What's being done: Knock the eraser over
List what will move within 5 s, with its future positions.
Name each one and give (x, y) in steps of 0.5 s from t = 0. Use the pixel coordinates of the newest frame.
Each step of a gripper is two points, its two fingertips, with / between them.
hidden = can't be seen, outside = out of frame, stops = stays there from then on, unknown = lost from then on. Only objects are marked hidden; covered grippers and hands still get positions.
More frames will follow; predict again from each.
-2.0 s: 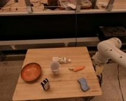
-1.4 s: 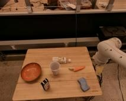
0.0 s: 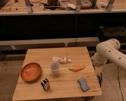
robot's right gripper: (96, 73)/(92, 59) (96, 73)/(91, 59) (95, 74)/(91, 59) (94, 74)/(90, 60) (93, 74)/(89, 60) (93, 74)/(88, 60) (92, 74)/(87, 60) (91, 74)/(85, 60) (89, 74)/(84, 60) (88, 75)/(82, 61) (87, 75)/(80, 62)

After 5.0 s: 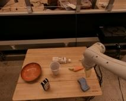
robot's right gripper: (87, 75)/(80, 62) (85, 76)/(78, 62) (84, 76)/(76, 62) (83, 76)/(75, 63) (82, 77)/(73, 64) (81, 77)/(72, 64) (80, 78)/(71, 65) (79, 78)/(70, 65) (79, 79)/(69, 66) (78, 79)/(68, 67) (77, 80)/(67, 68)

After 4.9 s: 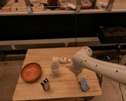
robot's right gripper: (77, 80)/(67, 68) (76, 80)/(66, 68) (75, 80)/(64, 69) (75, 81)/(63, 70) (74, 81)/(62, 70) (73, 81)/(62, 71) (73, 81)/(61, 71) (72, 82)/(60, 72) (71, 82)/(59, 72) (70, 82)/(58, 73) (69, 82)/(57, 73)

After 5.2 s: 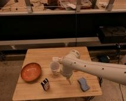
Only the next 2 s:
robot's right gripper: (69, 83)/(56, 74) (68, 83)/(55, 74) (67, 83)/(54, 75) (66, 84)/(53, 75) (65, 84)/(52, 76)

